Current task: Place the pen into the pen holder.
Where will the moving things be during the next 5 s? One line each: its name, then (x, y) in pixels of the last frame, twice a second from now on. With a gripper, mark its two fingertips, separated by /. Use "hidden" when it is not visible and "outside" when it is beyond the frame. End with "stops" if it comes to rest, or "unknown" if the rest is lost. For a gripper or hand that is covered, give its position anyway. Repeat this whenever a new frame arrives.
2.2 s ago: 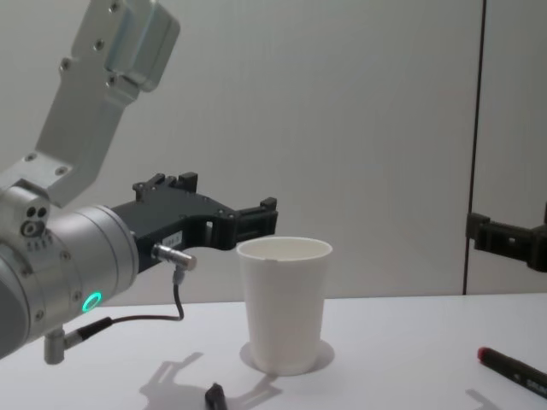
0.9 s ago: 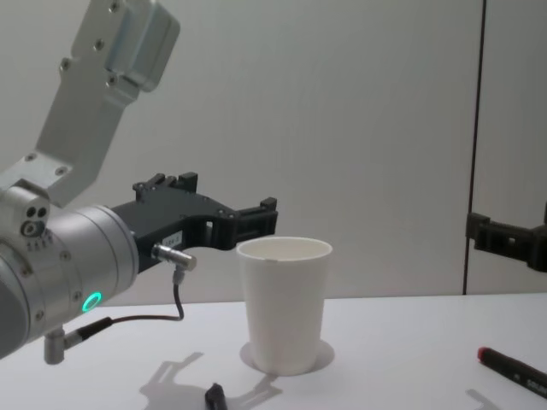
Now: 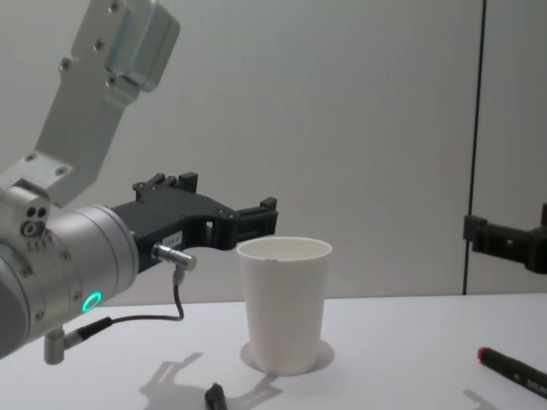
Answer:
right gripper: (469, 228)/(545, 215) (453, 267)/(521, 253) (467, 281)/(531, 266) (481, 296)/(541, 278) (488, 314)/(545, 294) (487, 337)/(545, 315) (473, 362)/(529, 338) (472, 372)/(524, 349) (474, 374)/(523, 352) (476, 374)/(521, 353) (478, 373)/(519, 355)

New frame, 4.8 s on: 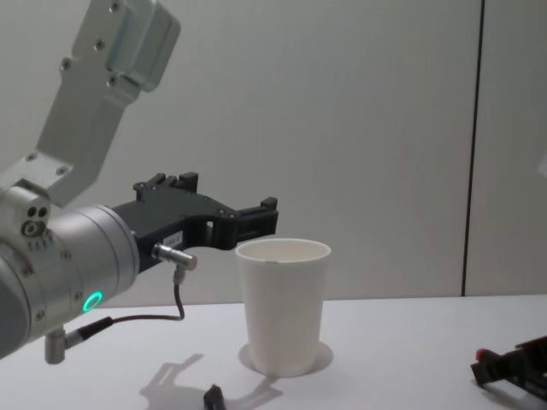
black marker with red ends: (526, 378) (526, 378) (526, 379) (524, 380) (523, 381) (522, 382) (510, 348) (496, 306) (473, 254) (416, 164) (352, 102)
right gripper: (477, 373)/(521, 354) (479, 373)/(516, 357) (482, 372)/(511, 360) (486, 373)/(506, 362) (488, 373)/(504, 363) (491, 374)/(502, 364) (474, 333)/(486, 324) (453, 281)/(466, 273) (427, 222)/(440, 214) (379, 130)/(394, 123) (321, 65)/(335, 59)

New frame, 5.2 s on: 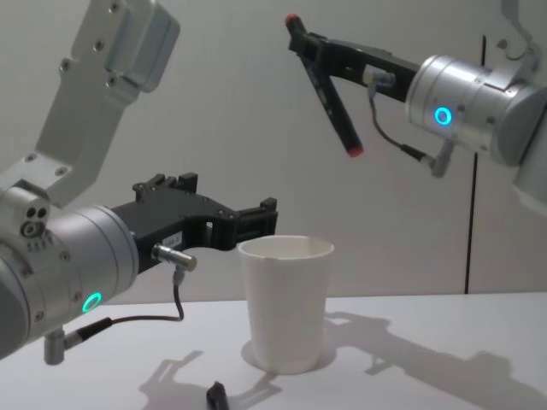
black marker with red ends: (324, 85) (320, 116) (307, 137) (290, 146) (284, 171) (270, 214) (263, 256) (259, 282) stops
white paper cup: (285, 305) (285, 305) (285, 305) (285, 305) (285, 305) (285, 305) (277, 301) (272, 299) stops
right gripper: (294, 46)/(308, 40) (290, 76)/(304, 71) (277, 96)/(291, 91) (261, 105)/(275, 101) (255, 117)/(274, 115) (244, 122)/(277, 127) (230, 121)/(283, 129) (224, 119)/(288, 129) (260, 118)/(323, 127) (334, 132)/(395, 136) (382, 154)/(445, 154)

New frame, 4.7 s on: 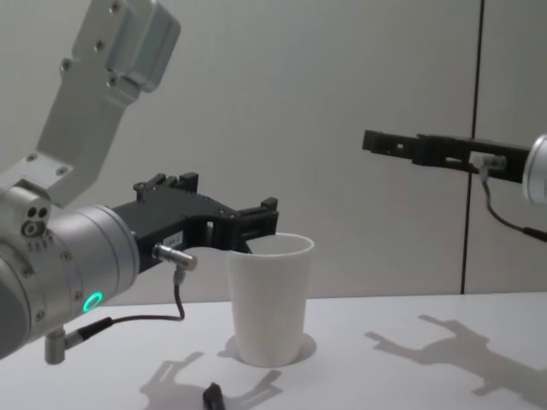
left gripper: (191, 181)/(270, 208) (190, 182)/(270, 208) (189, 182)/(269, 209) (189, 183)/(268, 209) (168, 204)/(249, 226) (161, 267)/(246, 283) (168, 327)/(256, 344) (176, 367)/(267, 389) (183, 389)/(275, 408) (187, 397)/(279, 408) (191, 402)/(273, 408)
right gripper: (368, 140)/(428, 143) (392, 164)/(457, 162) (417, 187)/(485, 182) (441, 211)/(514, 202) (464, 221)/(537, 210) (473, 225)/(545, 214) stops

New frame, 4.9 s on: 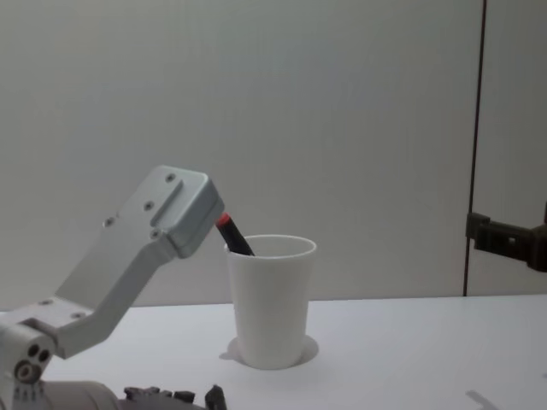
black ballpoint pen: (217, 405) (217, 405) (226, 406) (235, 408) (221, 389) (184, 330) (133, 233) (124, 135) (187, 84) (258, 106) (328, 129)
left gripper: (188, 401)/(278, 408) (202, 407)/(256, 408) (206, 408)/(244, 408) (210, 408)/(232, 408) (204, 383)/(220, 387) (176, 314)/(194, 323) (123, 215)/(145, 223) (114, 108)/(137, 115) (179, 59)/(201, 66) (251, 82)/(273, 90) (323, 105)/(345, 114)
right gripper: (473, 225)/(545, 214) (473, 225)/(545, 214) (473, 225)/(545, 214) (473, 225)/(545, 214) (473, 225)/(545, 214) (473, 225)/(545, 214) (473, 225)/(545, 214) (473, 225)/(545, 214) (473, 225)/(545, 214) (463, 211)/(539, 203) (454, 196)/(532, 192)

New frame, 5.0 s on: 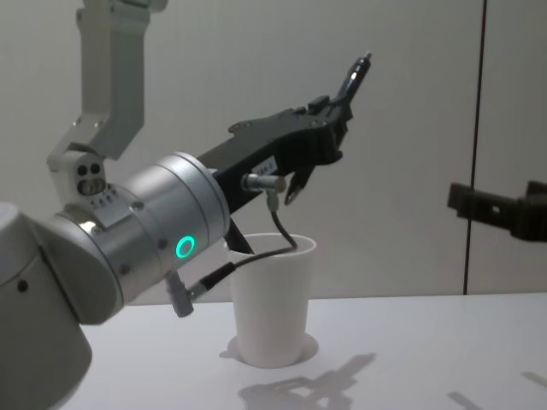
black ballpoint pen: (328, 129) (337, 134) (345, 140) stops
left gripper: (323, 105)/(345, 114) (332, 110)/(354, 118) (341, 115)/(363, 123) stops
right gripper: (454, 196)/(532, 192) (440, 126)/(507, 149) (427, 56)/(483, 105) (434, 50)/(489, 103) (437, 92)/(497, 137) (432, 58)/(484, 117) (406, 48)/(449, 118) (380, 43)/(415, 122) (352, 57)/(388, 134) (335, 61)/(372, 135) (331, 73)/(367, 130)

